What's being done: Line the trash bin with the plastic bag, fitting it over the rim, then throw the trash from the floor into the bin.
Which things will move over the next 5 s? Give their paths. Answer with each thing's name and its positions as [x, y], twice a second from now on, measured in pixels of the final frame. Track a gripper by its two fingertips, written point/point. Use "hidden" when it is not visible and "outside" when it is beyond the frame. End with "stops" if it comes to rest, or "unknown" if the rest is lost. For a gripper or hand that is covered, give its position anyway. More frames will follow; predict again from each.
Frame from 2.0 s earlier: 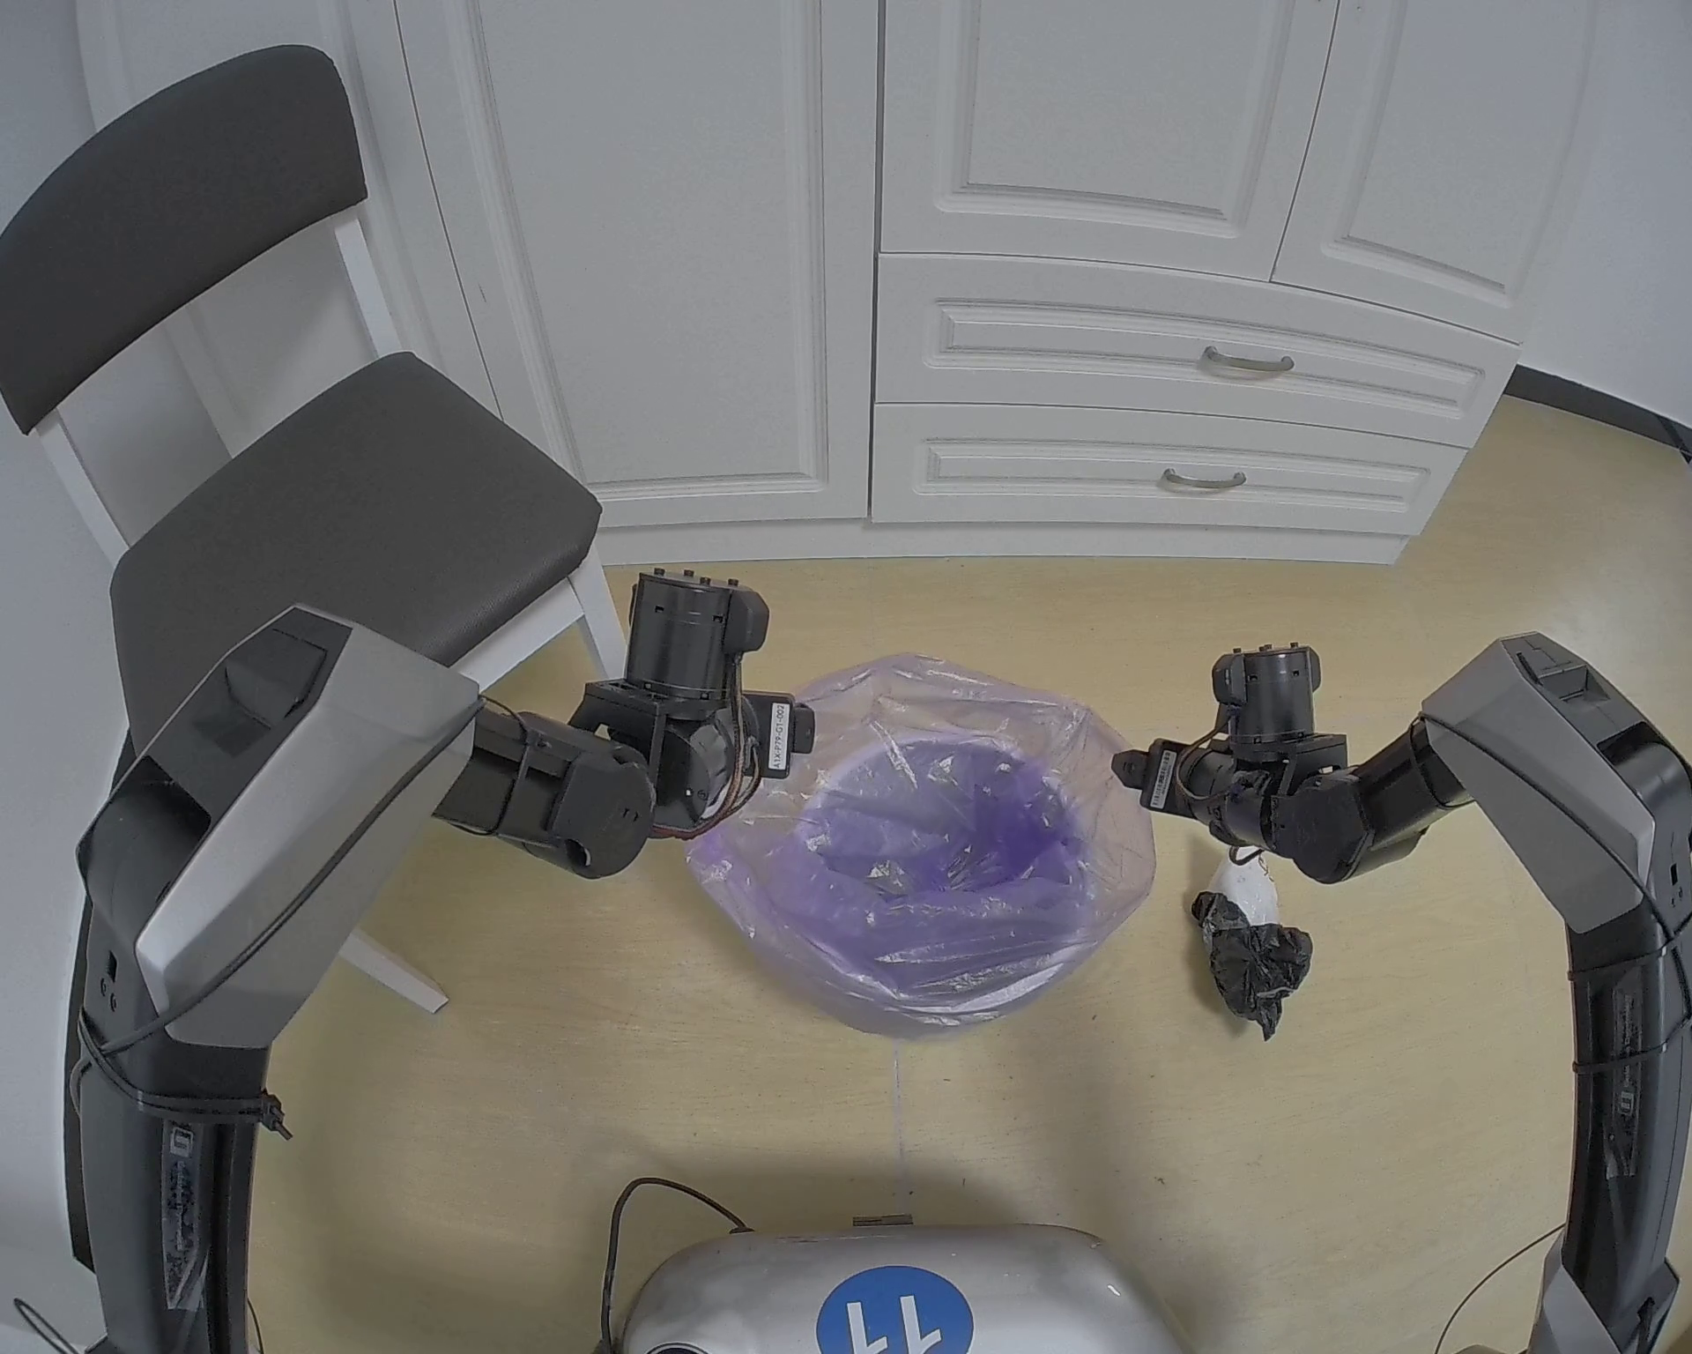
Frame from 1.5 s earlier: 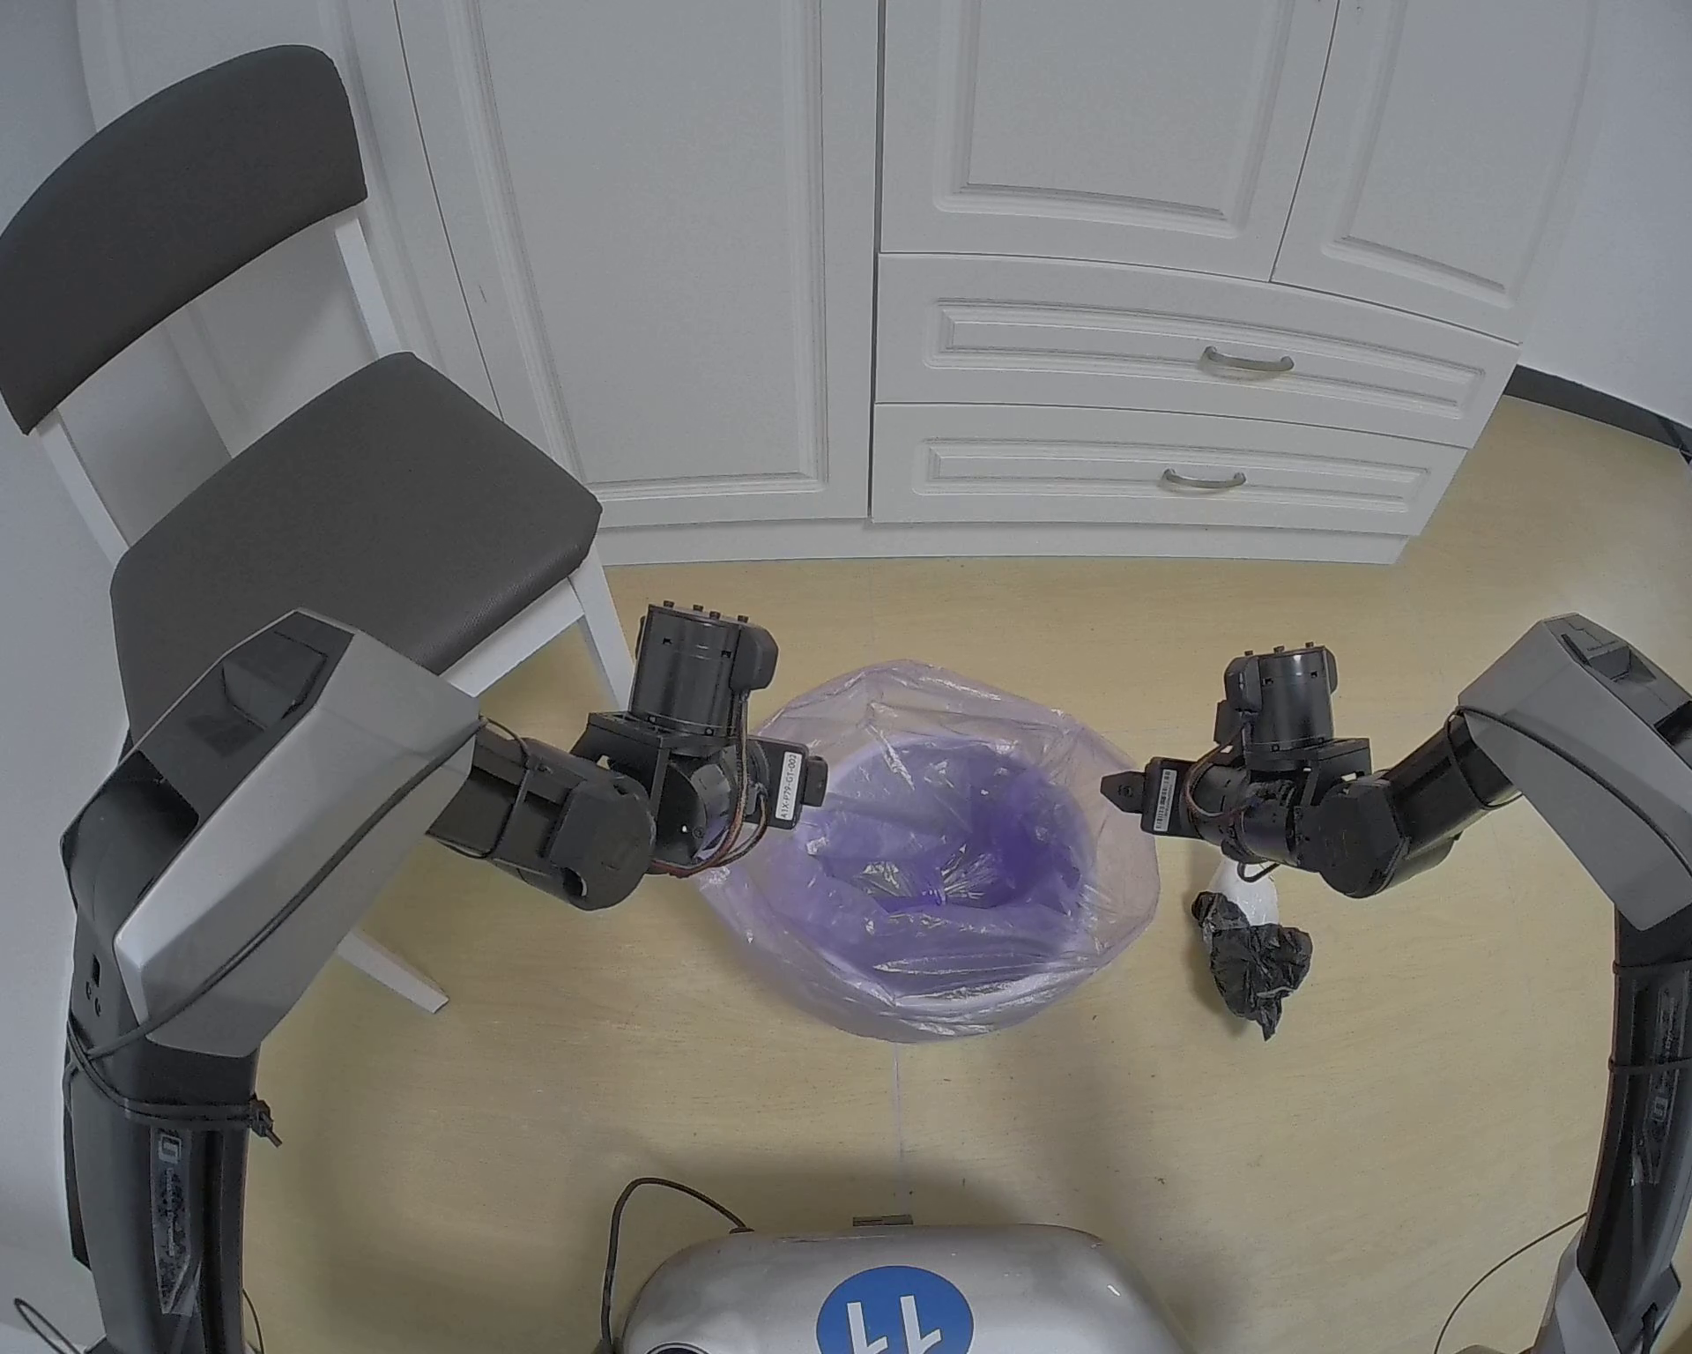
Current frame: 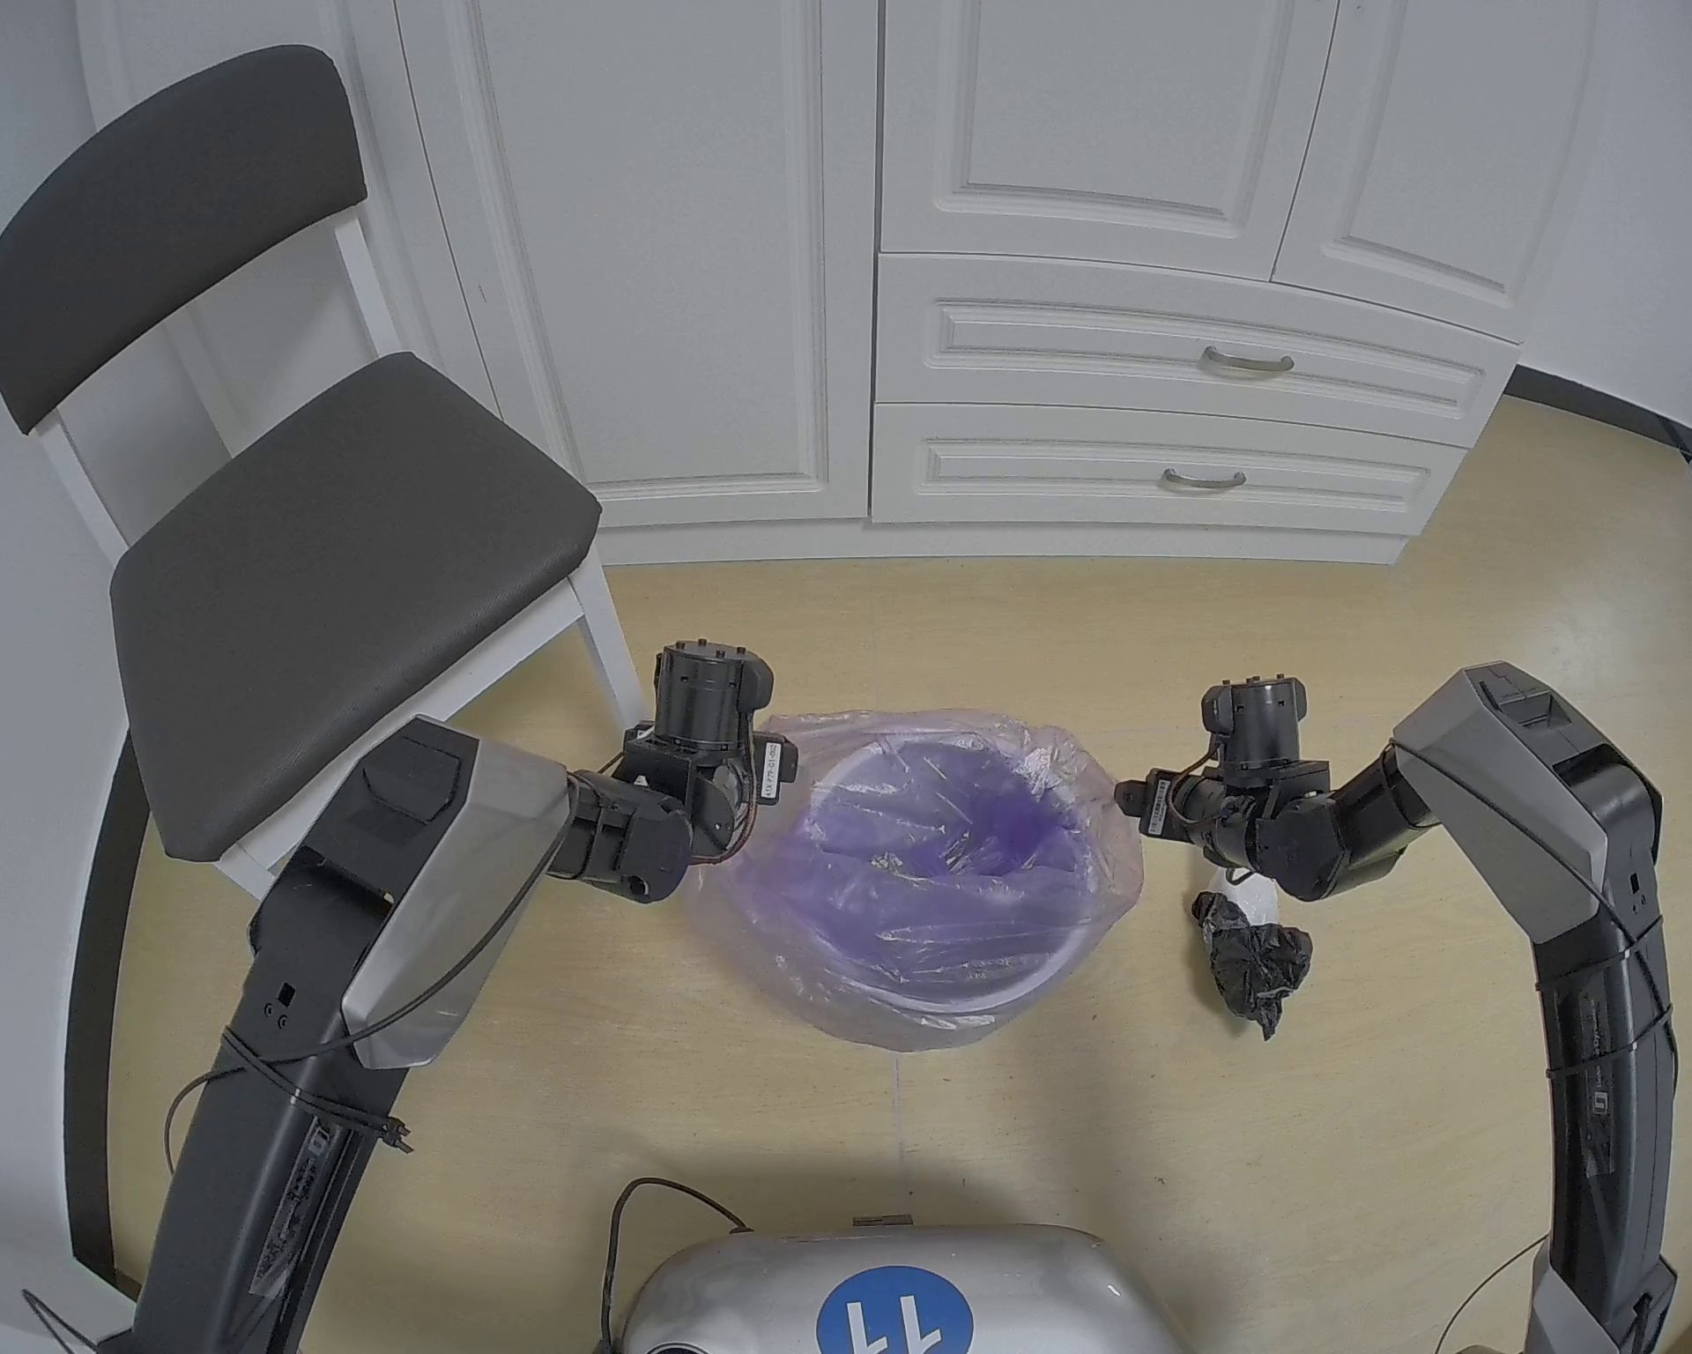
robot's left gripper: [661, 736]/[774, 747] [631, 782]/[743, 799] [633, 719]/[751, 730] [672, 704]/[801, 719] [726, 732]/[861, 762] [713, 785]/[845, 839] [735, 835]/[867, 905] [702, 830]/[836, 888] [734, 827]/[866, 877] [657, 890]/[791, 927] [664, 953]/[795, 977]
robot's right gripper: [1124, 792]/[1221, 807] [1135, 848]/[1234, 851] [1146, 840]/[1248, 828] [1097, 947]/[1197, 913] [1052, 1012]/[1150, 973] [968, 1045]/[1070, 1003] [943, 1084]/[1046, 1036] [950, 1095]/[1053, 1043] [951, 1099]/[1054, 1046] [964, 1100]/[1066, 1042] [983, 1102]/[1082, 1040]

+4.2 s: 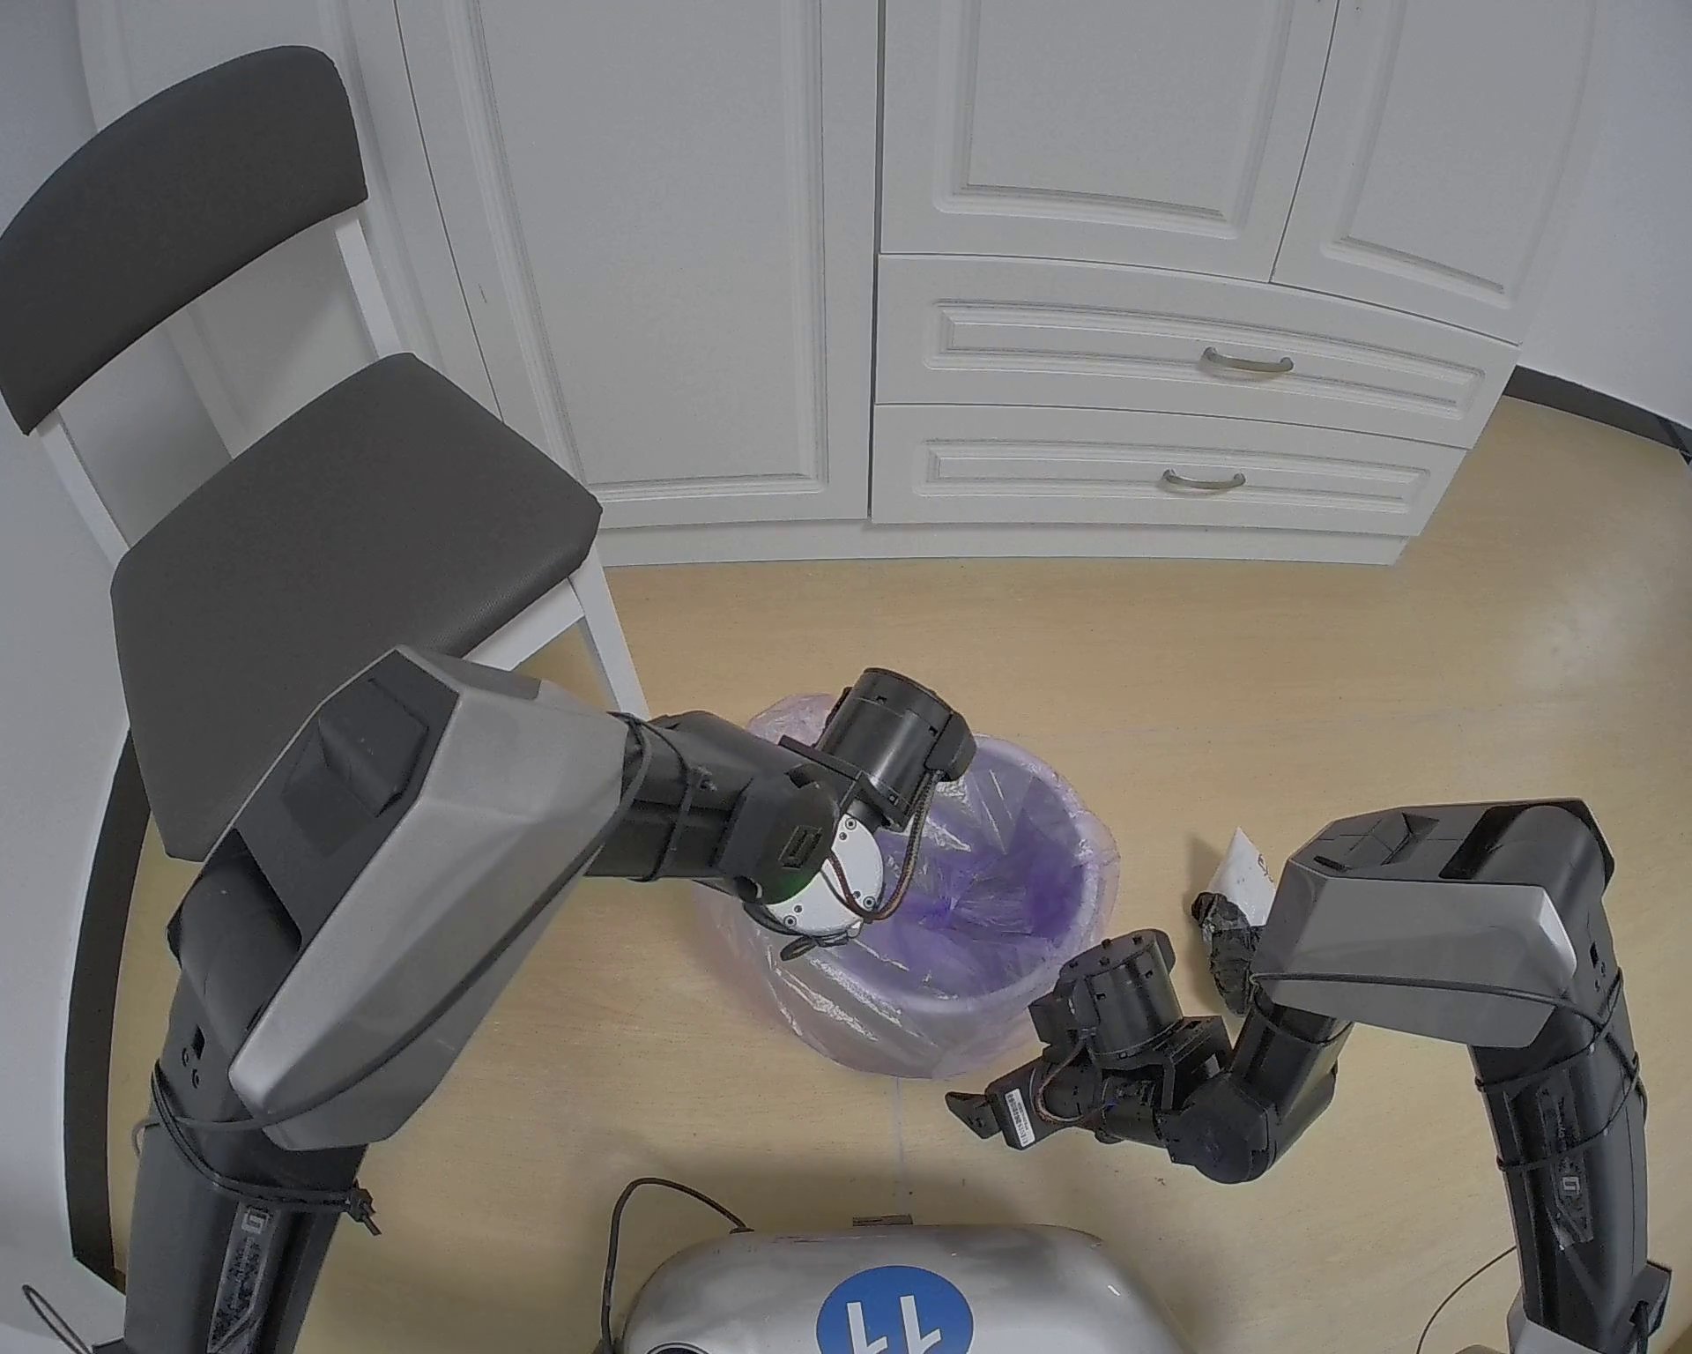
robot's left gripper: [702, 848]/[831, 897] [642, 924]/[777, 959] [657, 953]/[785, 971] [660, 939]/[778, 940] [663, 964]/[779, 966] [631, 972]/[753, 982] [614, 884]/[747, 888] [651, 844]/[771, 838] [649, 878]/[756, 877] [650, 903]/[755, 901] [644, 878]/[755, 874]
robot's right gripper: [955, 1097]/[1058, 1043] [968, 1102]/[1069, 1043] [1001, 1088]/[1099, 1025] [1031, 1055]/[1128, 996] [1036, 1058]/[1132, 1000] [1043, 1054]/[1139, 997] [1071, 1034]/[1166, 982] [1120, 995]/[1211, 951] [1154, 947]/[1242, 913] [1147, 923]/[1236, 902] [1107, 880]/[1196, 881]

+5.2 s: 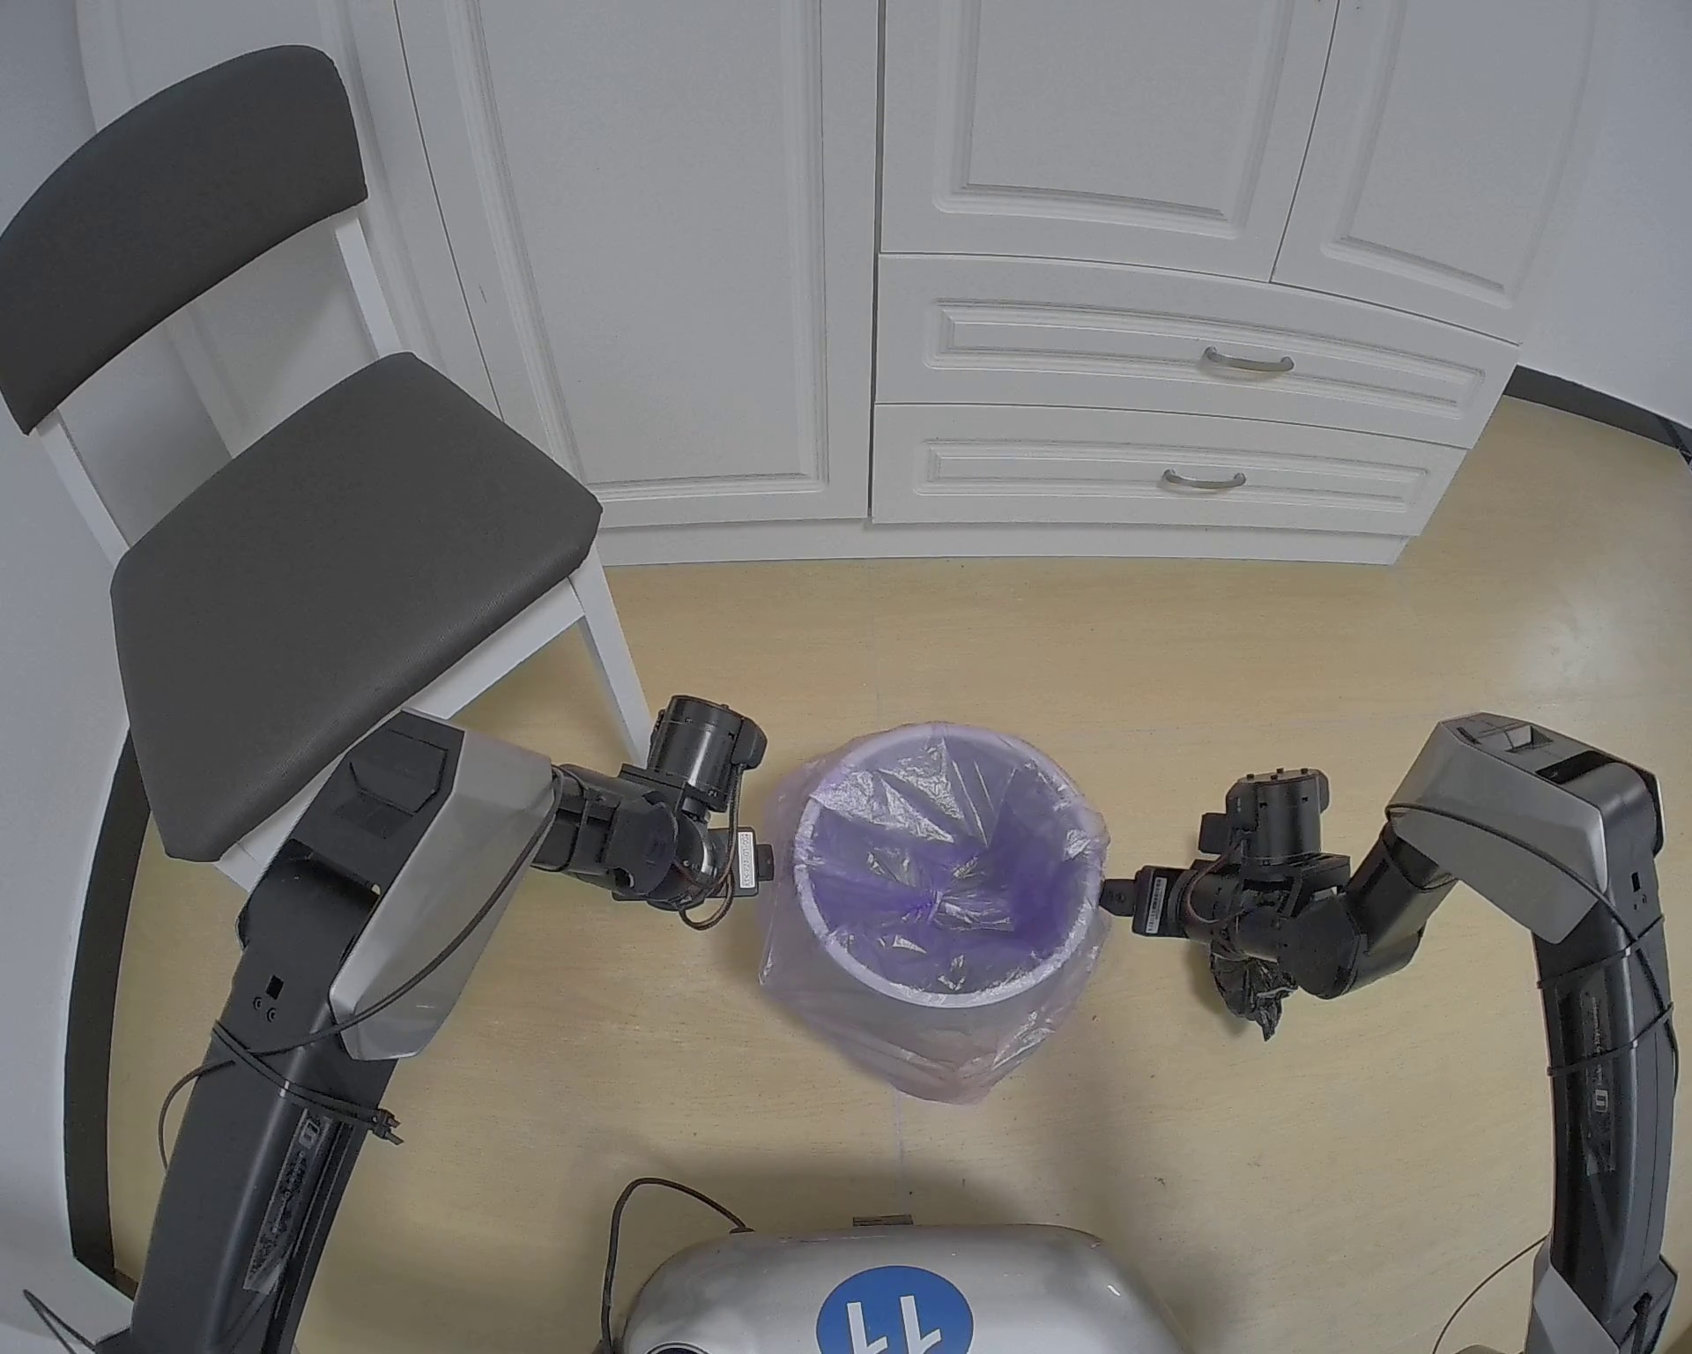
robot's left gripper: [643, 878]/[754, 874] [632, 885]/[742, 875] [632, 885]/[741, 875] [638, 880]/[747, 870] [640, 878]/[749, 869] [638, 840]/[754, 839] [754, 782]/[883, 806] [879, 824]/[885, 827] [891, 864]/[897, 867] [929, 806]/[935, 807] [918, 729]/[924, 731]
robot's right gripper: [1089, 890]/[1177, 895] [1059, 896]/[1146, 912] [1049, 914]/[1137, 924] [1047, 915]/[1134, 921] [1052, 935]/[1140, 940] [1070, 929]/[1152, 935] [1108, 911]/[1188, 920] [1149, 914]/[1153, 914] [1151, 911]/[1155, 911] [1144, 883]/[1148, 883] [1138, 874]/[1142, 875]

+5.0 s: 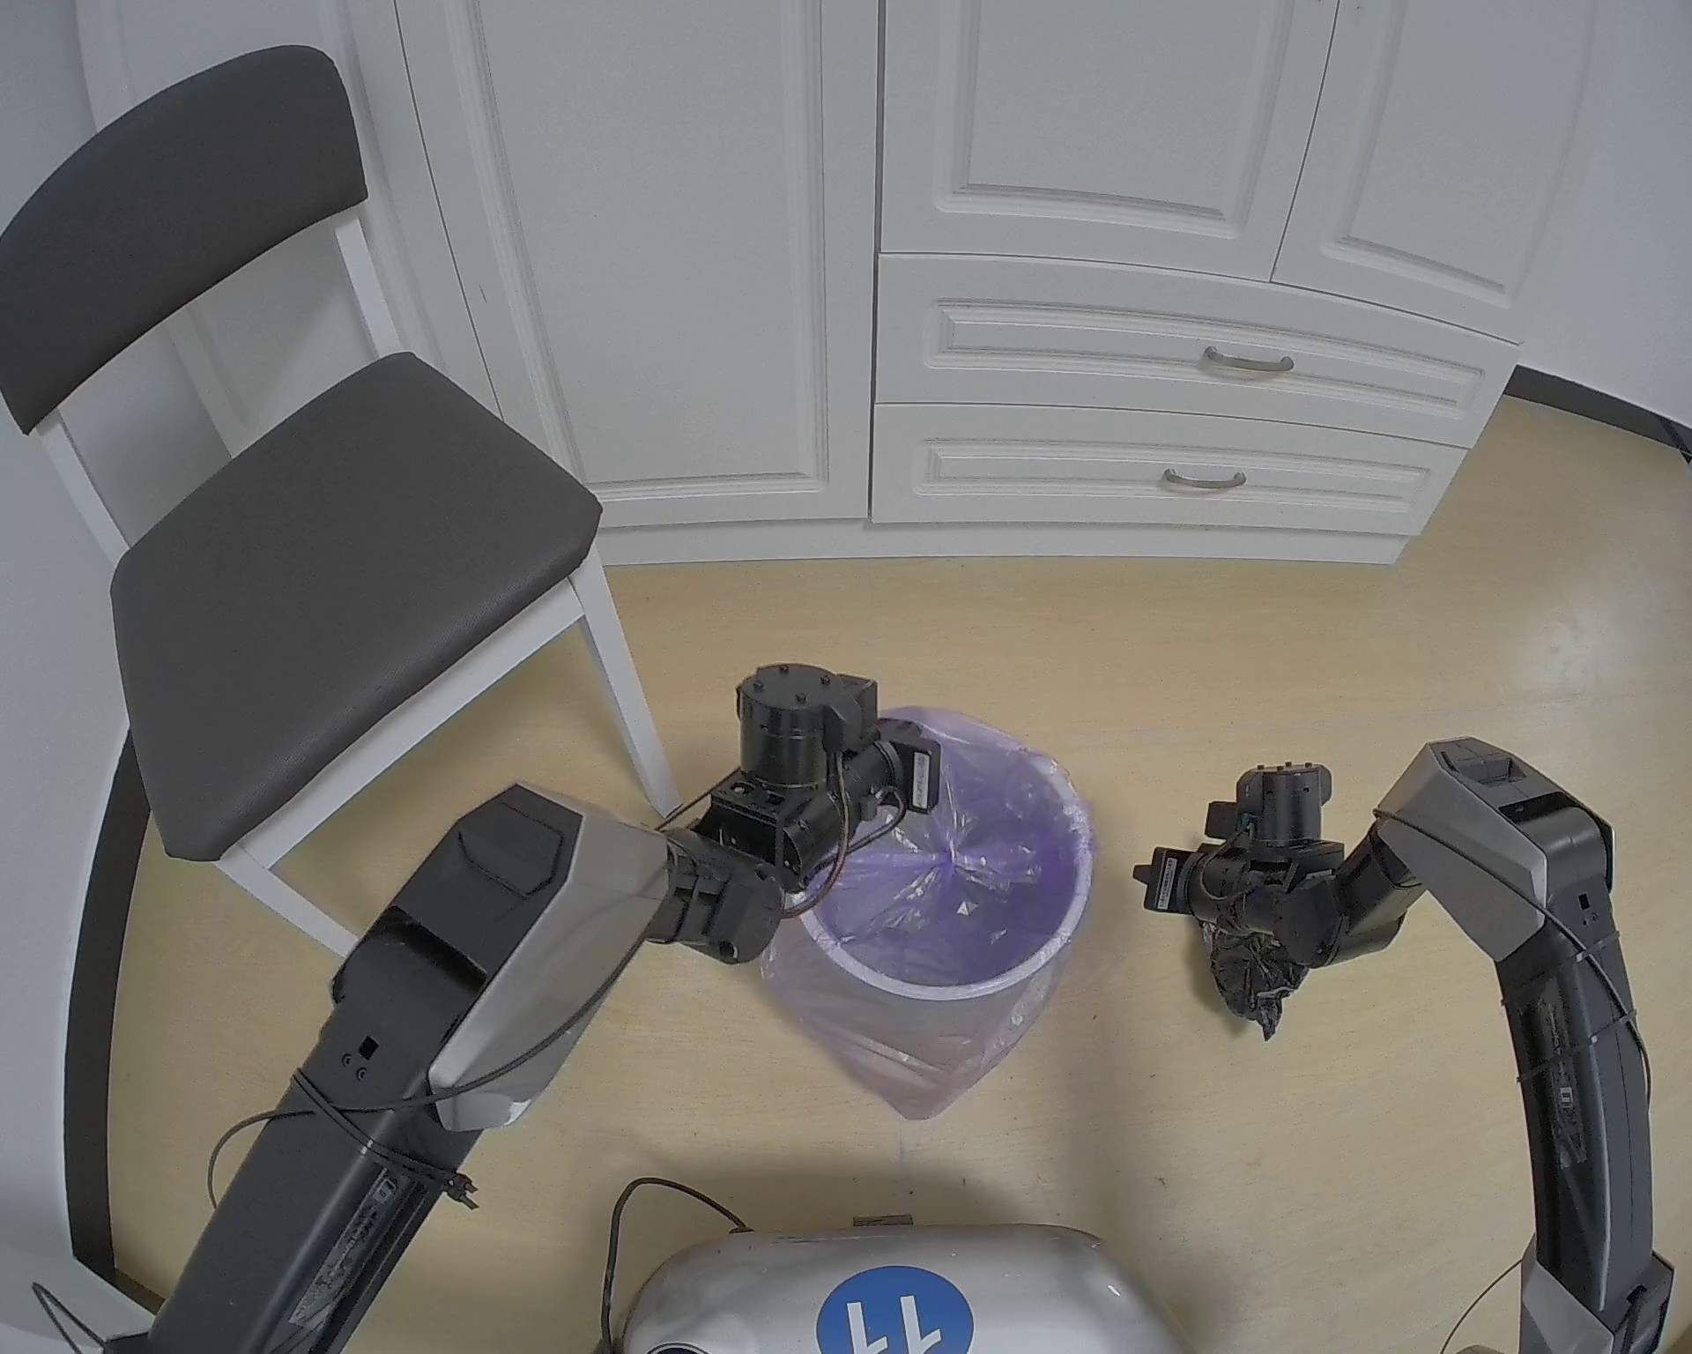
robot's left gripper: [917, 720]/[923, 722] [929, 746]/[935, 748] [897, 759]/[903, 760] [822, 813]/[830, 815] [580, 835]/[588, 836] [463, 851]/[471, 852] [453, 876]/[461, 877] stops
robot's right gripper: [1137, 874]/[1142, 875] [1135, 880]/[1139, 881] [1152, 791]/[1156, 792] [1122, 709]/[1126, 711] [980, 675]/[1067, 688] [972, 694]/[977, 694] [966, 693]/[998, 691] [936, 706]/[1027, 702] [974, 719]/[1063, 722] [989, 698]/[1076, 708] [1002, 717]/[1086, 727]

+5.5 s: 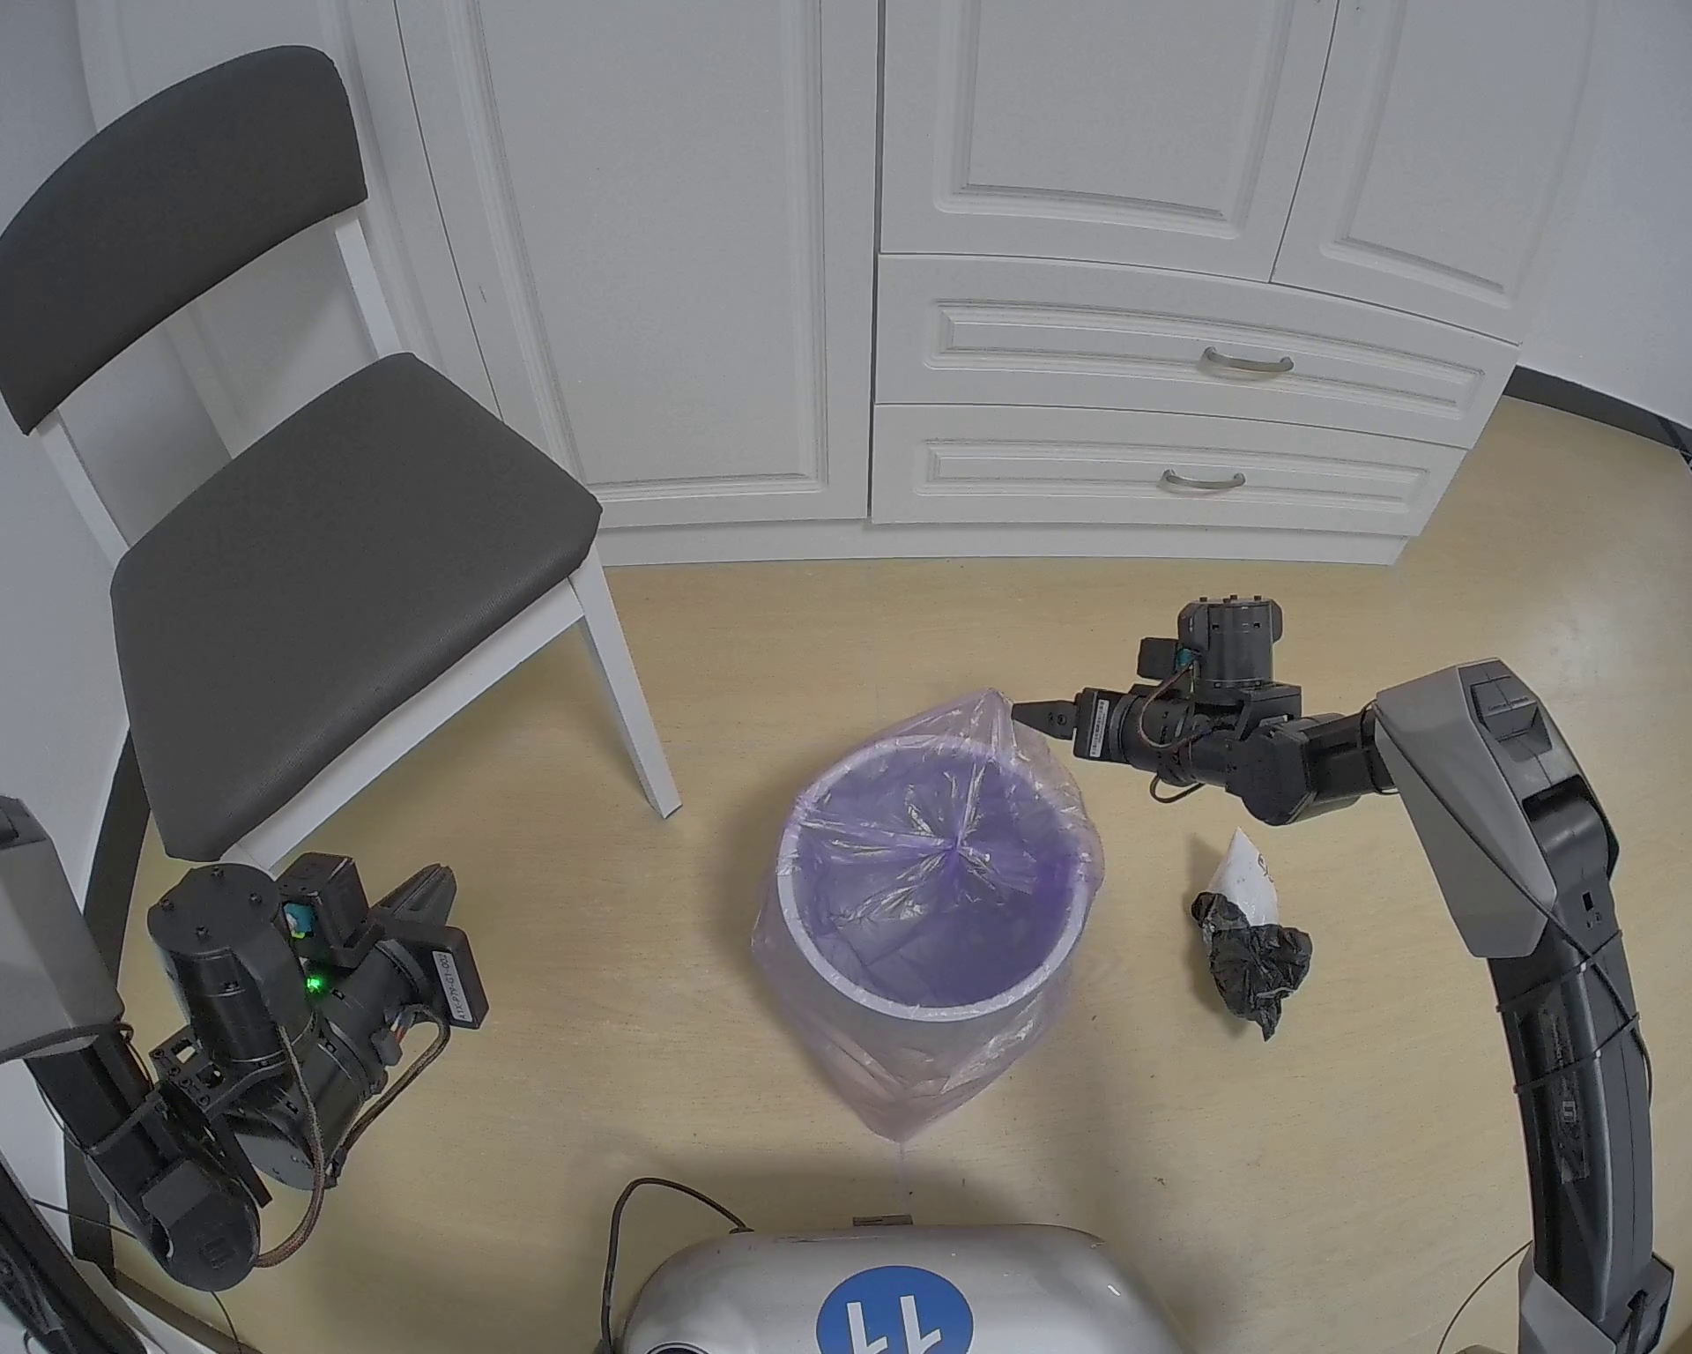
robot's right gripper: [1017, 715]/[1097, 725] [1011, 764]/[1091, 773] [1021, 755]/[1101, 765] [1076, 771]/[1103, 767] [946, 828]/[951, 827] [881, 822]/[886, 822] [892, 898]/[896, 897] [894, 891]/[899, 891] [926, 848]/[931, 847] [927, 756]/[932, 756] [939, 734]/[944, 735]

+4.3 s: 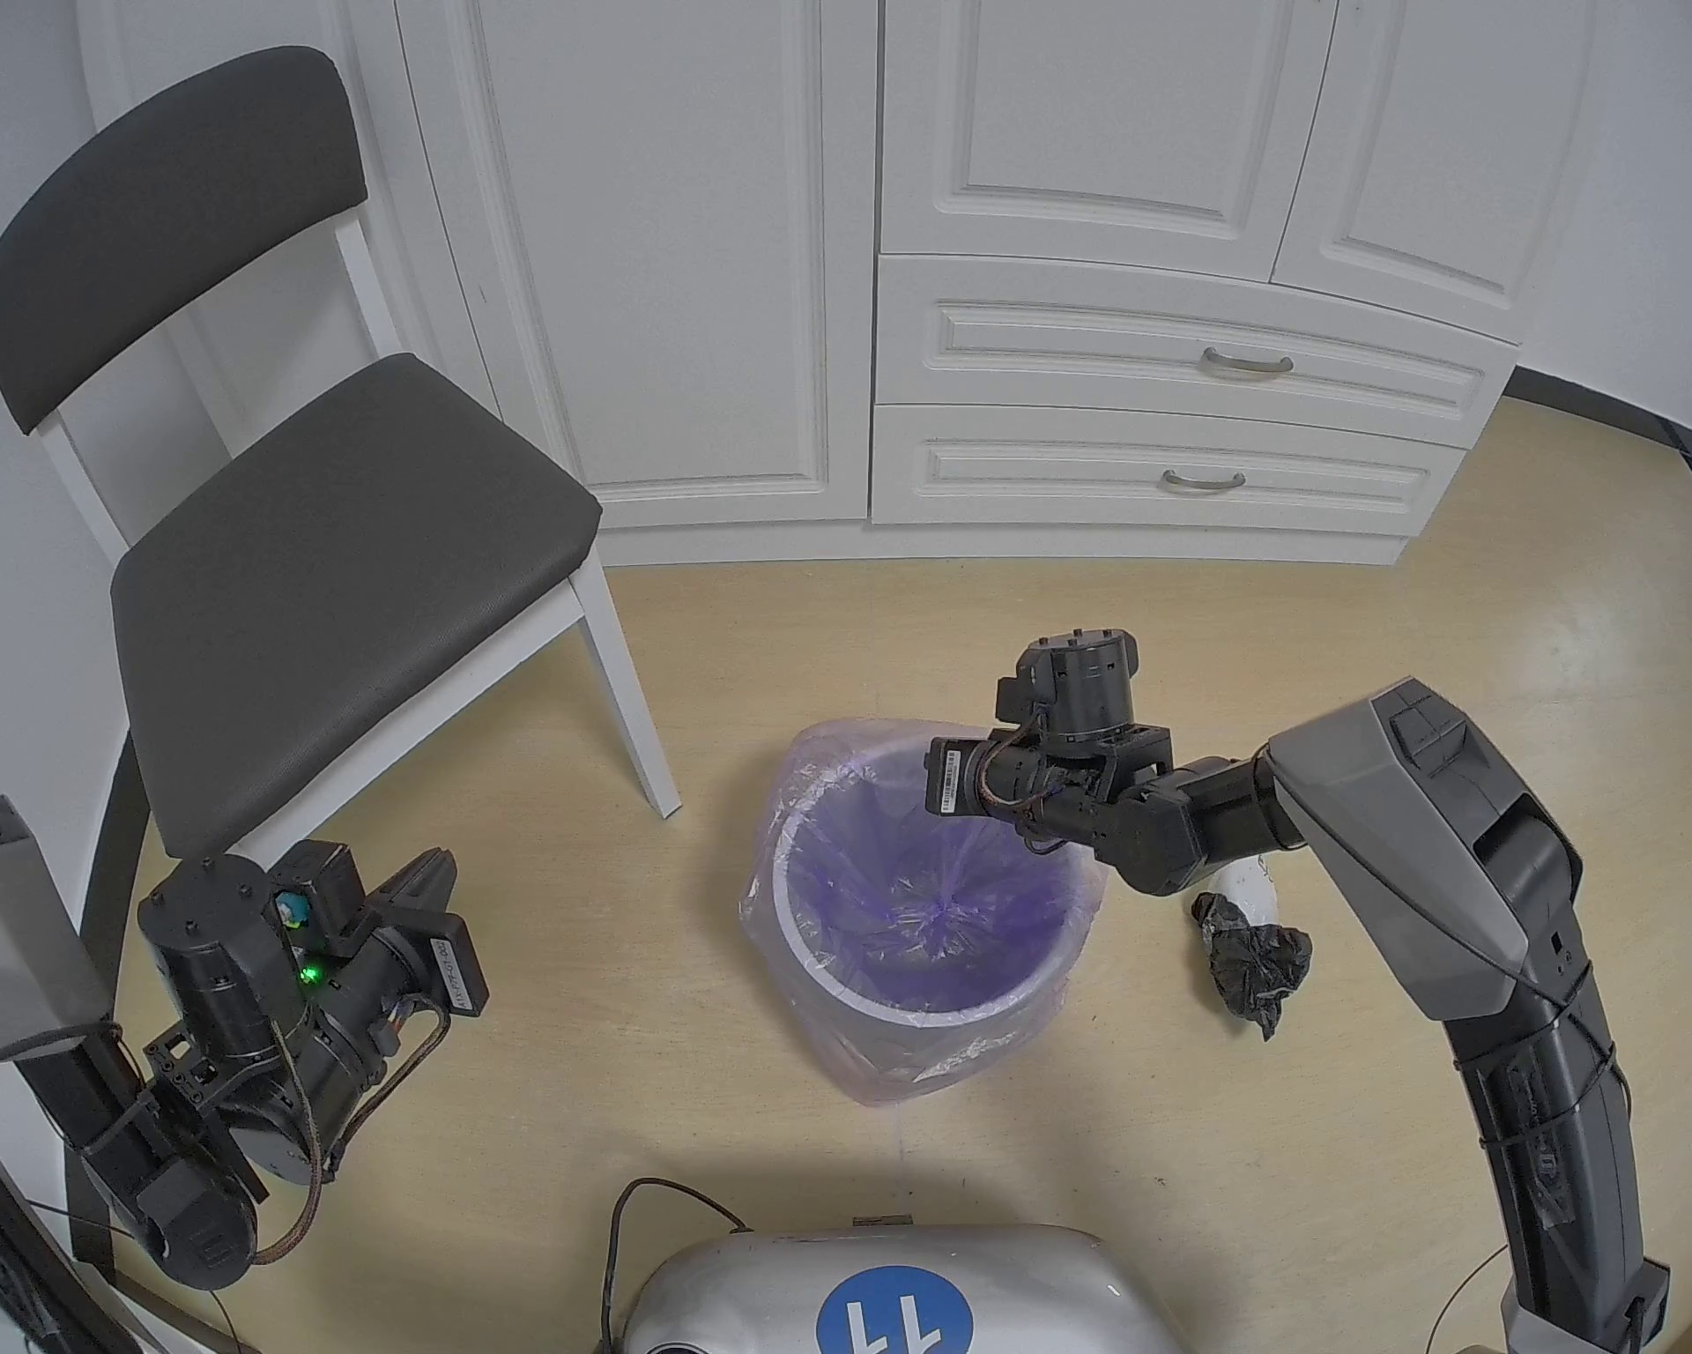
robot's left gripper: [443, 868]/[451, 868] [442, 865]/[450, 866] [440, 864]/[448, 864] [435, 856]/[443, 857] [434, 854]/[441, 854] [431, 850]/[439, 850] [434, 846]/[442, 847] [433, 842]/[441, 843] [430, 840]/[438, 841] [424, 857]/[432, 859] [381, 871]/[419, 880]
robot's right gripper: [929, 762]/[934, 762] [933, 744]/[938, 744] [978, 718]/[983, 719] [1024, 756]/[1029, 756] [1017, 816]/[1022, 816] [1101, 769]/[1106, 768] [1124, 903]/[1128, 901] [1074, 890]/[1078, 888] [1049, 905]/[1054, 904] [1097, 889]/[1102, 888] [1146, 893]/[1234, 868]

